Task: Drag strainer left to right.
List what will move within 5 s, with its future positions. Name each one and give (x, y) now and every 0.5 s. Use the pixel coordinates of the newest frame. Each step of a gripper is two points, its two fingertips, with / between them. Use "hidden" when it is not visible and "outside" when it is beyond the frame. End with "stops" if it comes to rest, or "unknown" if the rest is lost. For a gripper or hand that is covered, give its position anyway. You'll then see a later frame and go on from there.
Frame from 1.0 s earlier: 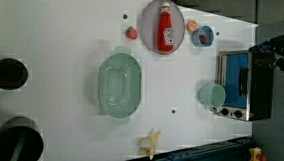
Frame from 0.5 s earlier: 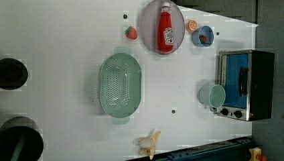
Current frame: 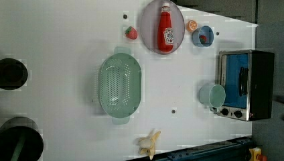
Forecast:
green oval strainer: (120, 85) (120, 85) (120, 85) (120, 85) (120, 85) (122, 86) (131, 88) (141, 86) (160, 88) (170, 84) (178, 83)
black two-finger gripper: outside outside (121, 98)/(134, 119) (120, 88)/(128, 109) (122, 81)/(126, 102) (126, 77)/(129, 98) (135, 79)/(138, 100) (147, 76)/(149, 96) (162, 79)/(164, 98) (173, 76)/(174, 95) (180, 75)/(182, 93)

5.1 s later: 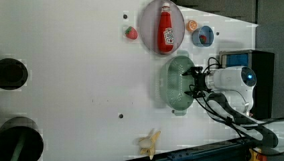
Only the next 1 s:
green oval strainer: (180, 83) (186, 84) (193, 85)
black two-finger gripper: (182, 75)/(184, 93) (187, 76)/(190, 94) (192, 78)/(196, 95)

